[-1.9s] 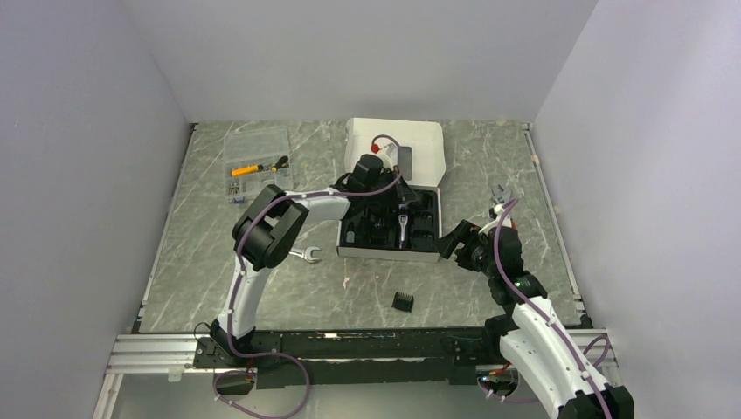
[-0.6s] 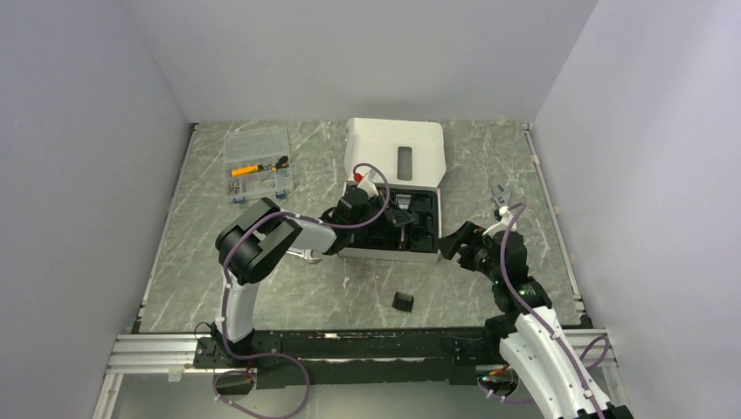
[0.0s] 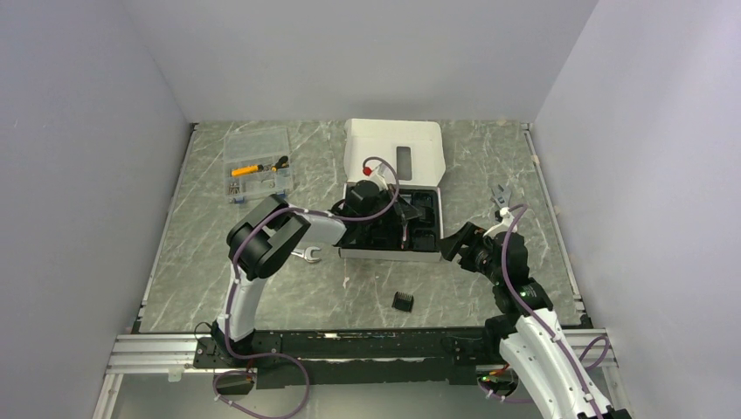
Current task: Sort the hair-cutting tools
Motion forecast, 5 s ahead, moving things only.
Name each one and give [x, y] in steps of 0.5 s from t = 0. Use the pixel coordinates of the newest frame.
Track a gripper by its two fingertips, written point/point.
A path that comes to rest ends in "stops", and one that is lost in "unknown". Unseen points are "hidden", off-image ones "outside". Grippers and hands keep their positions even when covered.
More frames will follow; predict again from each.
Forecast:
robot's left gripper: [421, 213]/[421, 213] [418, 220]/[418, 220] [412, 222]/[419, 218] [404, 217]/[412, 215] [428, 200]/[429, 200] [429, 215]/[429, 215] [412, 199]/[422, 199] [366, 262]/[375, 266] [372, 290]/[379, 296] [380, 281]/[400, 299] [384, 281]/[406, 301]
robot's right gripper: [439, 241]/[459, 249] [439, 241]/[459, 249] [439, 242]/[460, 249] [439, 242]/[460, 250] [439, 243]/[460, 251] [439, 244]/[460, 252] [439, 243]/[460, 251] [420, 263]/[437, 266] [402, 293]/[419, 293] [420, 257]/[441, 268] [438, 247]/[458, 262]

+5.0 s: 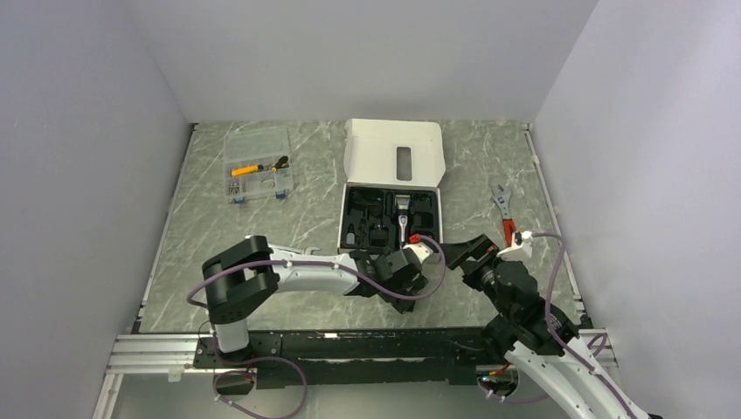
robot's left gripper: [385, 282]/[407, 302] [384, 278]/[411, 298] [390, 285]/[416, 301] [392, 289]/[417, 305] [396, 292]/[409, 300] [388, 260]/[403, 270] [398, 202]/[405, 217] [415, 196]/[411, 211] [418, 184]/[414, 199] [426, 191]/[421, 205] [429, 187]/[424, 202]
robot's right gripper: [441, 244]/[461, 260] [454, 244]/[472, 261] [459, 241]/[477, 258] [460, 240]/[478, 256] [460, 240]/[478, 256] [460, 238]/[479, 253] [446, 242]/[469, 252] [445, 247]/[467, 254] stops

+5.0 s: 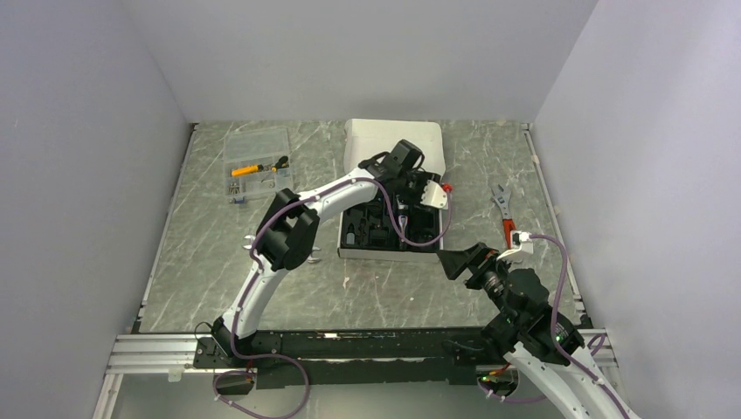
robot's left gripper: [429, 188]/[424, 202] [427, 192]/[422, 206] [430, 180]/[423, 209] [435, 153]/[433, 187] [414, 150]/[417, 154] [408, 187]/[408, 187] [417, 179]/[418, 179] [419, 188]/[420, 188] [419, 189]/[420, 189] [420, 181]/[425, 182] [401, 200]/[411, 201]

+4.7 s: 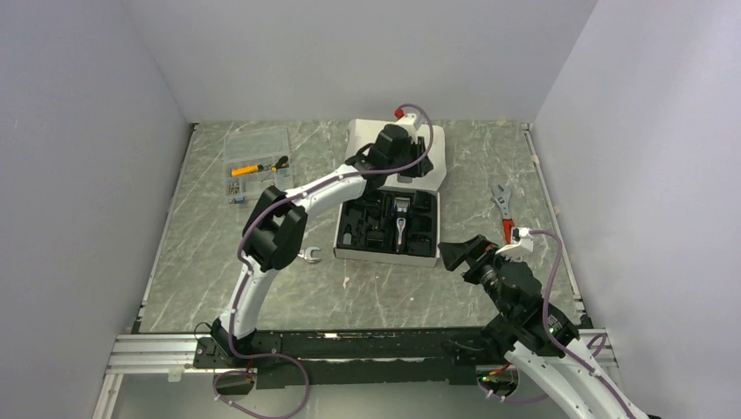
robot's left gripper: [426, 167]/[432, 168] [391, 190]/[402, 188] [392, 185]/[403, 182] [396, 183]/[408, 179] [402, 187]/[415, 184] [405, 198]/[416, 195] [410, 200]/[420, 198] [410, 202]/[419, 200] [414, 201]/[418, 200] stops
robot's right gripper: [441, 243]/[465, 252] [431, 237]/[458, 249] [439, 226]/[459, 240] [433, 229]/[447, 237] [432, 231]/[441, 237] stops

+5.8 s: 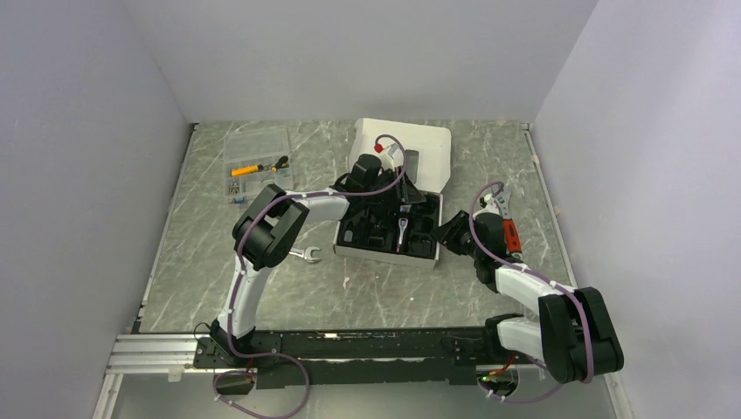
black clipper comb guard: [425, 206] [425, 206] [425, 206] [425, 206] [425, 206] hidden hidden hidden hidden hidden [391, 168]
robot's left gripper: [419, 201]/[426, 199] [418, 202]/[422, 201] [421, 196]/[421, 196] [411, 193]/[418, 192] [402, 194]/[415, 195] [404, 198]/[413, 212] [425, 203]/[430, 217] [428, 204]/[433, 214] [430, 209]/[430, 209] [412, 172]/[412, 172] [374, 173]/[374, 173]
robot's right gripper: [432, 230]/[439, 234] [433, 230]/[440, 234] [433, 230]/[440, 234] [433, 230]/[440, 234] [432, 229]/[442, 236] [435, 226]/[450, 235] [443, 225]/[458, 234] [445, 228]/[461, 237] [445, 229]/[461, 238] [440, 228]/[456, 236] [426, 207]/[440, 203]

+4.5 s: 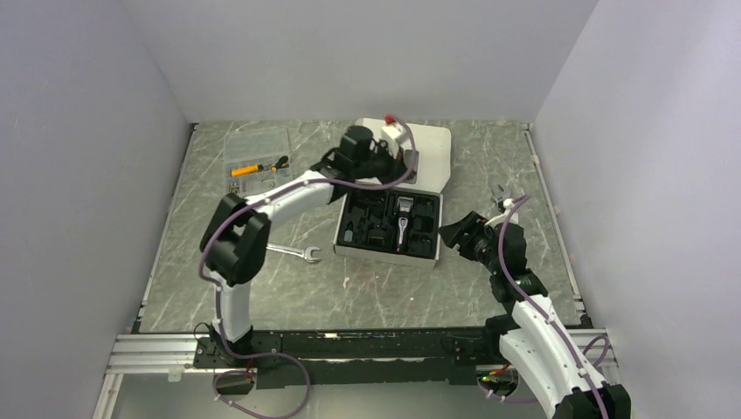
black clipper comb guard: hidden [392, 167] [389, 199] [393, 207] [393, 211] [393, 212] [394, 215] [394, 211] stops
robot's left gripper: [413, 175]/[413, 175] [374, 170]/[374, 170] [387, 189]/[387, 189] [392, 199]/[392, 199] [397, 208]/[397, 208] [396, 210]/[396, 210] [370, 178]/[366, 179] [368, 194]/[371, 202] [384, 207]/[384, 210] [393, 213]/[392, 216] [395, 211]/[395, 211]
robot's right gripper: [440, 228]/[456, 236] [426, 208]/[441, 204] [402, 219]/[408, 203] [400, 220]/[407, 198] [396, 221]/[399, 210] [395, 223]/[395, 222] [397, 221]/[397, 220] [401, 213]/[401, 213] stops

